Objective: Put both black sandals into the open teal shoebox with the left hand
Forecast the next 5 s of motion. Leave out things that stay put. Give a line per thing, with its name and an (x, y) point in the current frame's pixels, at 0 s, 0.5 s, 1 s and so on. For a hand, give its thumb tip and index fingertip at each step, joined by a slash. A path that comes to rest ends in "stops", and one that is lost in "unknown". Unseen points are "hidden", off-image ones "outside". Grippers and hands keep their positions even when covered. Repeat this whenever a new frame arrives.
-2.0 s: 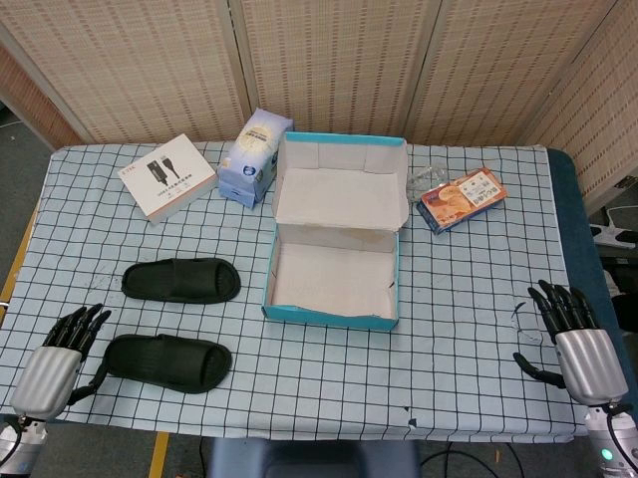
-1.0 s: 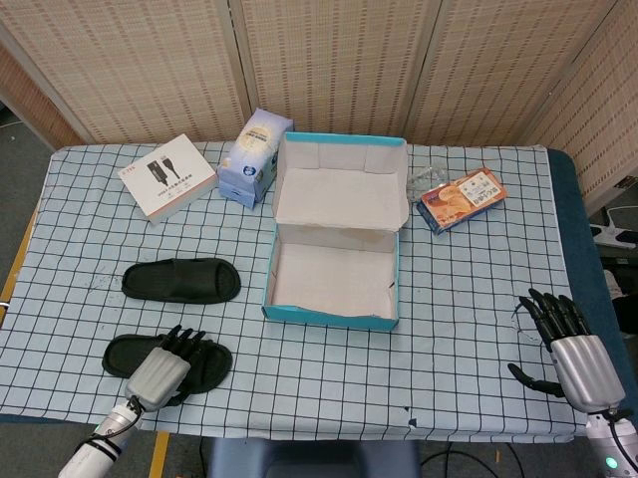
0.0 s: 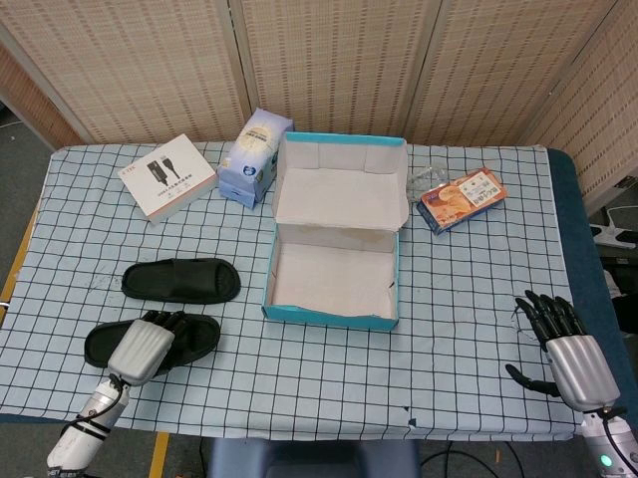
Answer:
black sandal: (154, 342) (228, 286) (294, 254) (336, 252) (345, 246) (346, 252) (339, 253) (317, 255) (308, 257) (314, 258) (318, 258)
teal shoebox: (336, 235) (336, 235) (336, 235) (346, 231) (349, 229) (348, 231) (340, 227) (318, 225) (307, 227) (312, 227) (316, 226)
lavender tissue pack: (254, 158) (254, 158) (254, 158) (254, 158) (254, 158) (254, 158) (253, 158) (246, 156) (238, 154) stops
left robot hand: (173, 364)/(188, 321) (239, 315)/(259, 266) (311, 280)/(334, 236) (358, 279)/(380, 240) (370, 273)/(392, 235) (370, 277)/(391, 238) (361, 276)/(381, 237) (342, 277)/(359, 239) (334, 279)/(353, 235) (334, 279)/(353, 229) (332, 279)/(350, 227)

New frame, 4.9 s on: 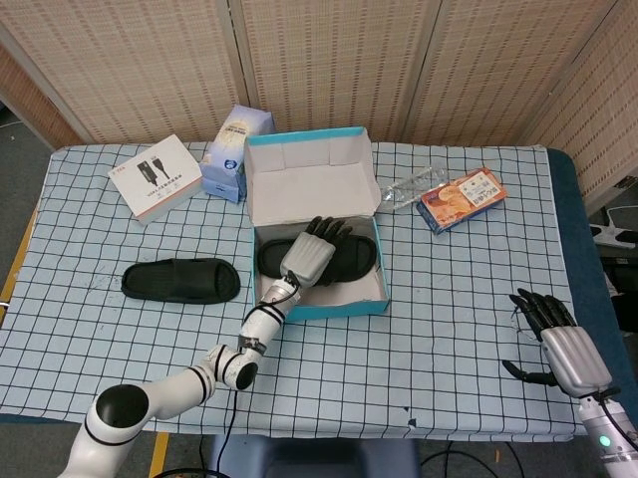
black sandal: (181, 280) (181, 280) (181, 280) (181, 280) (180, 280) (169, 255) (189, 228) (283, 244) (304, 253) (315, 265) (309, 275)
left robot hand: (334, 279)/(351, 228) (305, 282)/(325, 228) (190, 297)/(203, 241) (190, 305)/(198, 256) (184, 304)/(192, 261) (169, 280)/(176, 236) (187, 257)/(191, 212) (283, 273)/(293, 230) (310, 280)/(319, 237) (329, 290)/(335, 248) (329, 299)/(335, 258)
right robot hand: (503, 361)/(510, 296) (502, 368)/(509, 300) (502, 388)/(512, 315) (501, 391)/(510, 318) (499, 392)/(507, 319) (496, 392)/(501, 319) (491, 393)/(494, 321) (482, 397)/(480, 325) stops

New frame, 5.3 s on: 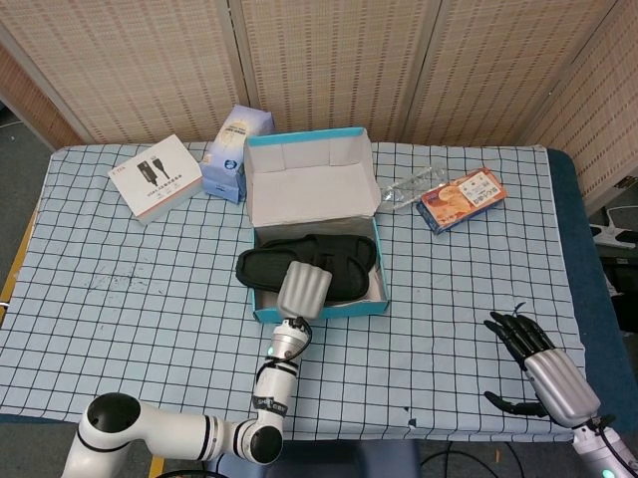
black sandal: (318, 258) (318, 257) (320, 259) (324, 264) (327, 270) (327, 269) (327, 269) (327, 269) (325, 280) stops
black sandal: (303, 275) (304, 279) (313, 287) (322, 284) (324, 286) (329, 293) (330, 295) (330, 296) (330, 311) (331, 315) (331, 317)
teal shoebox: (316, 226) (316, 226) (317, 229) (320, 233) (324, 239) (324, 238) (324, 238) (324, 238) (322, 248) stops
left robot hand: (326, 299)/(332, 258) (327, 304)/(334, 263) (334, 313)/(344, 272) (343, 310)/(360, 263) (344, 314)/(363, 267) (345, 316)/(367, 266) (327, 308)/(352, 250) (317, 305)/(335, 257) (317, 313)/(333, 273) (318, 315)/(335, 276) (238, 328)/(244, 284)
right robot hand: (486, 393)/(485, 323) (487, 392)/(487, 321) (487, 391)/(488, 320) (487, 391)/(488, 320) (487, 391)/(488, 320) (487, 391)/(488, 320) (485, 394)/(484, 322) (484, 393)/(483, 322) (486, 391)/(487, 320) (487, 389)/(489, 318) (498, 383)/(503, 313)

